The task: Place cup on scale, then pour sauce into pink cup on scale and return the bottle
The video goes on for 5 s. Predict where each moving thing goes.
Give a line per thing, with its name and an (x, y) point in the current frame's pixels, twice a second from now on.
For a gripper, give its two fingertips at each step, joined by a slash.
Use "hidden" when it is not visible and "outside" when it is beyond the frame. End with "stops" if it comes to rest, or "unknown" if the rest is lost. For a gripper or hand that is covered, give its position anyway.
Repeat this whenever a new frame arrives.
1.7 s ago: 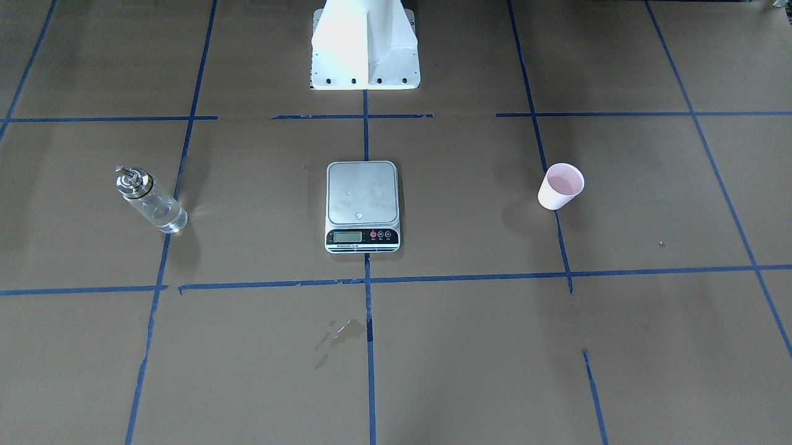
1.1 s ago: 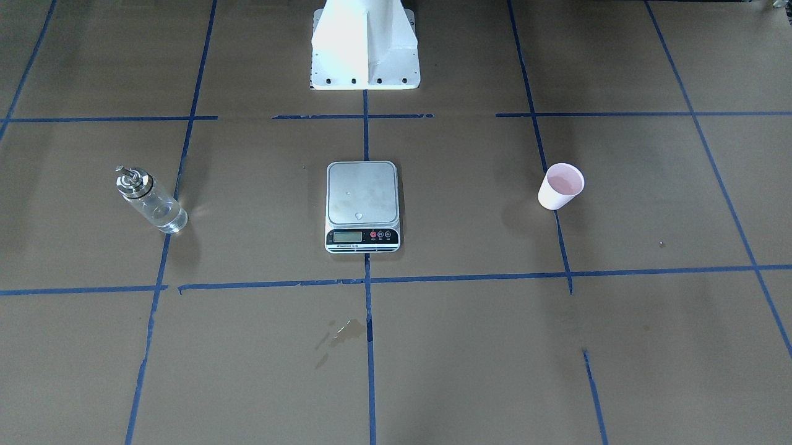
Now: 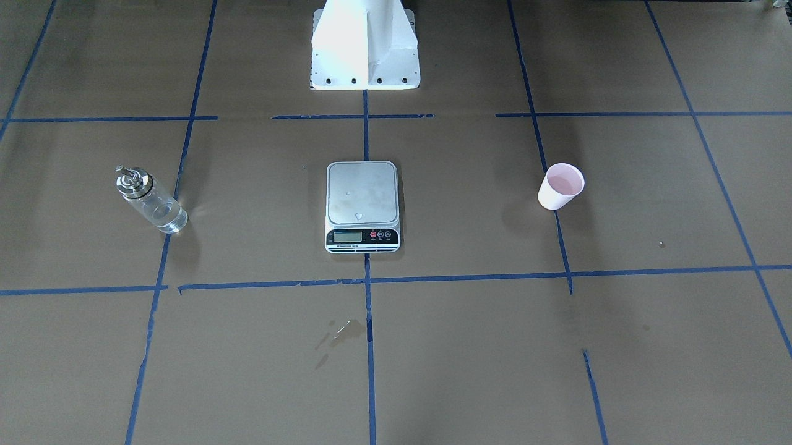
pink plastic cup: (561, 187) (561, 187) (561, 187) (561, 187) (561, 187) (560, 187) (560, 187) (553, 191) (540, 200) (526, 208) (477, 205)
right gripper: outside outside (752, 189)/(791, 194) (686, 186)/(723, 192) (619, 183)/(654, 190) (563, 181)/(594, 188) (573, 184)/(588, 188) (573, 189)/(578, 191) (560, 197)/(565, 198) (547, 204)/(552, 206) (497, 202)/(502, 203)

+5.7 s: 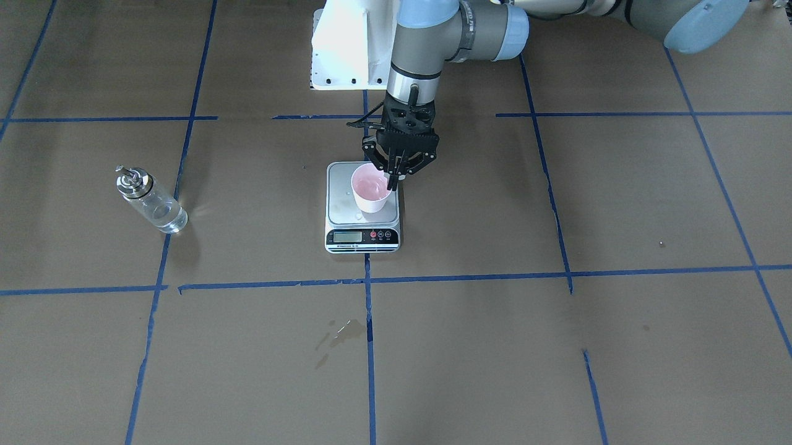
left gripper: outside outside outside outside outside outside outside (25, 130)/(82, 119) (68, 149)/(127, 141) (119, 172)/(180, 167) (137, 185)/(199, 182)
right gripper: (389, 187)/(394, 188) (380, 185)/(388, 186) (392, 180)/(416, 184) (419, 172)/(468, 182) outside outside outside outside outside outside outside

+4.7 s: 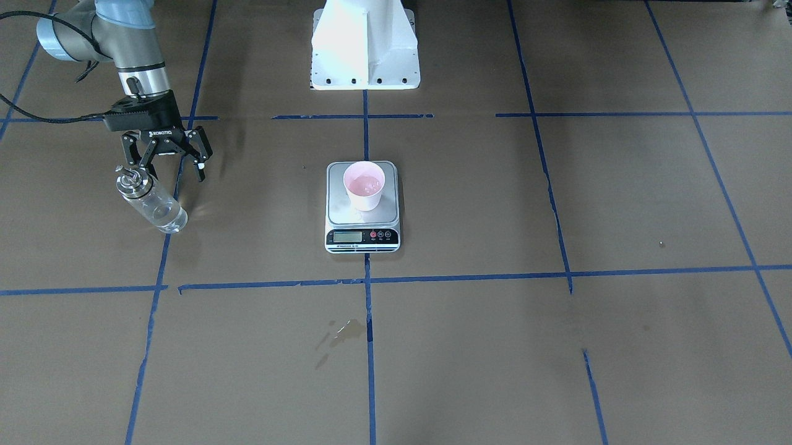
clear glass bottle with metal spout: (152, 201) (152, 201) (152, 201) (152, 201) (152, 201) (152, 201) (152, 201) (147, 198) (142, 195) (146, 197) (179, 200)
left gripper: (141, 182)/(203, 178) (134, 187)/(196, 184) (128, 192)/(191, 191) (124, 197)/(187, 196) (126, 202)/(183, 201) (129, 207)/(179, 206) (132, 213)/(174, 211) (127, 210)/(171, 208) (121, 208)/(167, 206) (125, 210)/(172, 208) (158, 213)/(204, 213)

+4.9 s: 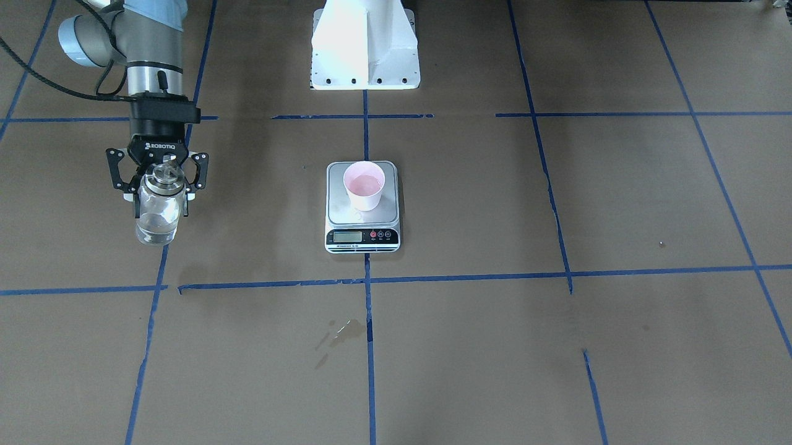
clear glass bottle with metal spout: (160, 203) (229, 194) (259, 197) (266, 196) (265, 192) (267, 189) (269, 186) stops
left gripper: (136, 216)/(186, 215) (211, 205)/(250, 208) (250, 205)/(277, 206) (262, 201)/(284, 203) (266, 194)/(286, 198) (270, 191)/(289, 194) (274, 187)/(292, 191) stops

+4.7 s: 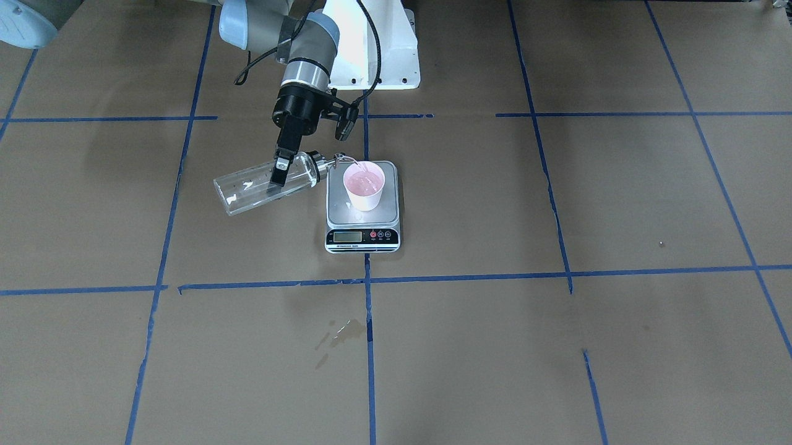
clear glass bottle with metal spout: (271, 184) (277, 184) (274, 184) (251, 185) (227, 186) (194, 189) (160, 193) (163, 192) stops
left gripper: (277, 184)/(295, 188) (277, 186)/(297, 192) (269, 188)/(292, 195) (240, 194)/(272, 195) (212, 200)/(251, 195) (175, 205)/(218, 198) (141, 206)/(184, 201) (144, 205)/(186, 201) (146, 204)/(189, 201) (146, 202)/(192, 200) (144, 199)/(197, 197)

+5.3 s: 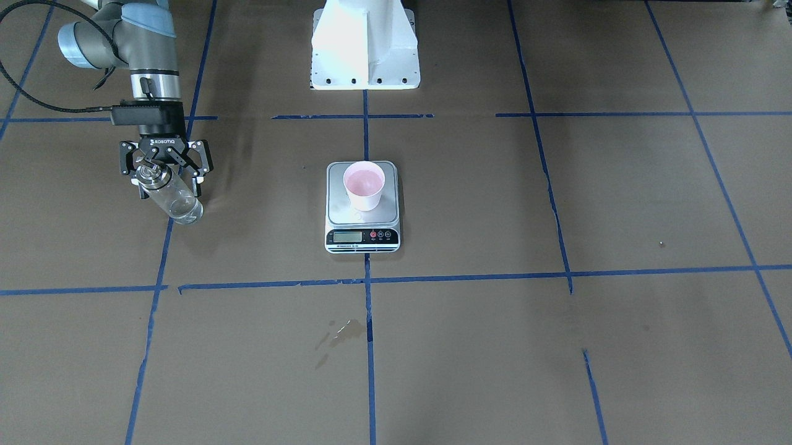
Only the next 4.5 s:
left gripper: (142, 198)/(199, 195) (144, 188)/(202, 186) (145, 179)/(205, 177) (123, 175)/(184, 172) (70, 179)/(132, 172) (17, 182)/(80, 172) outside outside outside outside

